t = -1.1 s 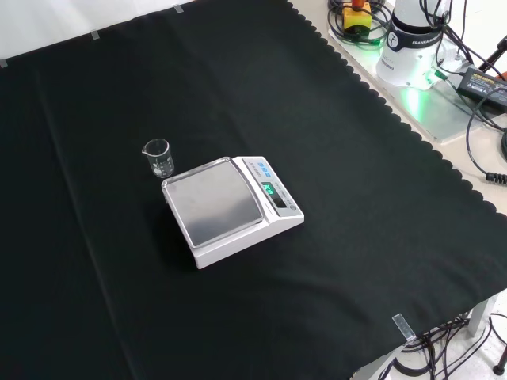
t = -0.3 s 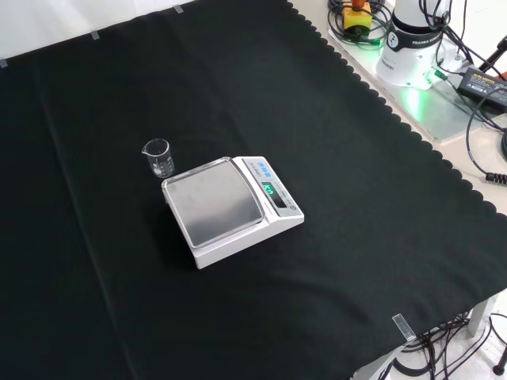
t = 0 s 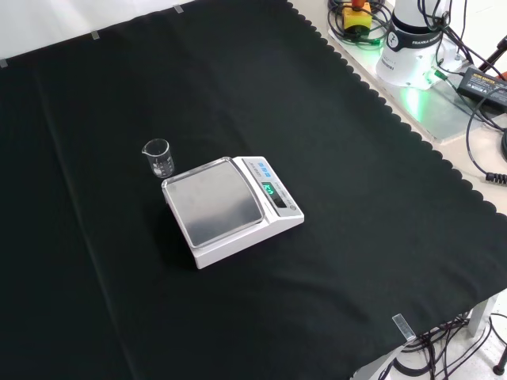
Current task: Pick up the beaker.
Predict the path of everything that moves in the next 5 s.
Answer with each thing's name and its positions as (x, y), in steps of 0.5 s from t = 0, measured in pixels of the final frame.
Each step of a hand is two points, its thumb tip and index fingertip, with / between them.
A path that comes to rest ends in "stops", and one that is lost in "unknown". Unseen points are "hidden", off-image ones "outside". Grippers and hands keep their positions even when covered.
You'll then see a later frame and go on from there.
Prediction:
white five-fingered robot hand: outside (236, 25)/(168, 2) (226, 39)/(159, 18) (209, 63)/(144, 46) (194, 92)/(131, 79) (190, 129)/(131, 121) (188, 146)/(131, 139) (182, 152)/(125, 145) (177, 152)/(121, 145) (175, 153)/(120, 146) (179, 156)/(124, 152)

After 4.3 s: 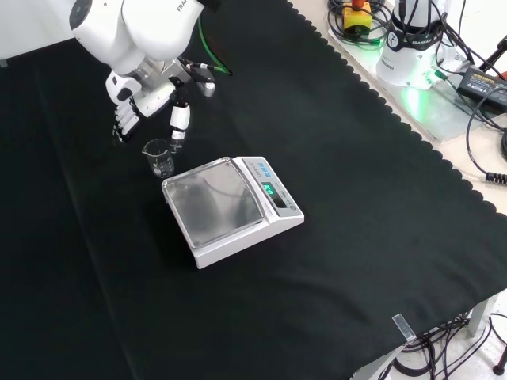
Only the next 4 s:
clear glass beaker: (159, 158) (159, 158) (159, 158) (159, 158) (163, 157) (166, 155) (165, 144) (166, 135) (170, 127)
white five-fingered robot hand: (173, 151)/(118, 144) (177, 155)/(122, 150) (181, 158)/(126, 155) (185, 161)/(130, 161) (185, 157)/(139, 158) (186, 152)/(148, 155) (186, 141)/(147, 144) (189, 133)/(147, 134) (195, 124)/(151, 125)

